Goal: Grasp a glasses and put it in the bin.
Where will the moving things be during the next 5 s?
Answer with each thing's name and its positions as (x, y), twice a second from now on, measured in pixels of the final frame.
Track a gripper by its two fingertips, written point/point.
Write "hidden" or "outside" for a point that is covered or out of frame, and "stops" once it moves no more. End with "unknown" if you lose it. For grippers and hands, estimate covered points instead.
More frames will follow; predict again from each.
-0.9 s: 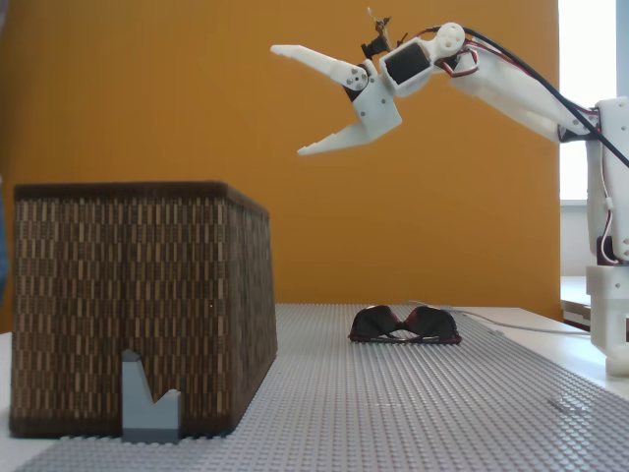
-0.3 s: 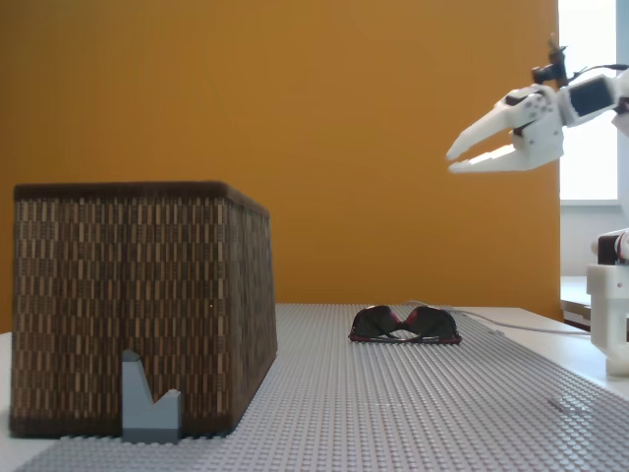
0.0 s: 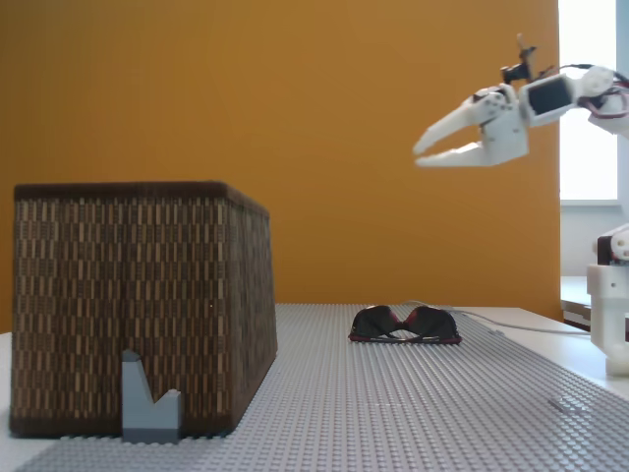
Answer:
dark sunglasses: (405, 324) (405, 324) (405, 324) (405, 324) (405, 324) (405, 324) (405, 324) (405, 324) (405, 324) (410, 326) (364, 263)
gripper: (414, 162)/(413, 158) (379, 212)/(364, 195) (391, 224)/(379, 216) (400, 200)/(377, 179) (412, 256)/(392, 244) (394, 275)/(377, 265) (394, 289)/(382, 279) (403, 306)/(392, 297) (390, 327)/(380, 317) (373, 330)/(372, 330) (352, 280)/(352, 280)

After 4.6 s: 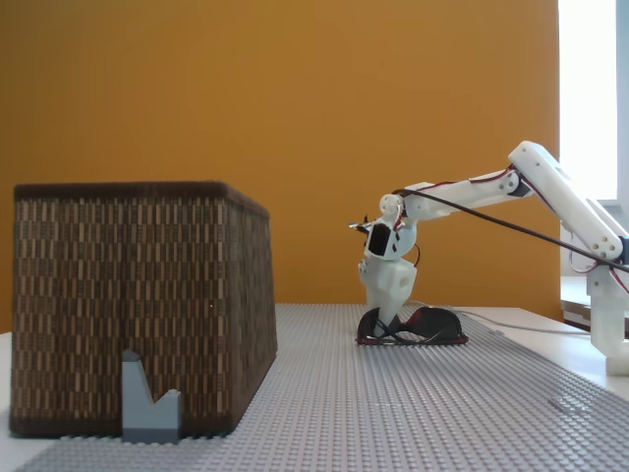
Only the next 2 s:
dark sunglasses: (412, 326) (352, 247) (293, 168) (238, 137) hidden
gripper: (373, 333)/(373, 333) (341, 249)/(341, 249) (305, 119)/(304, 119) (261, 78)/(261, 78) (249, 133)/(240, 95)

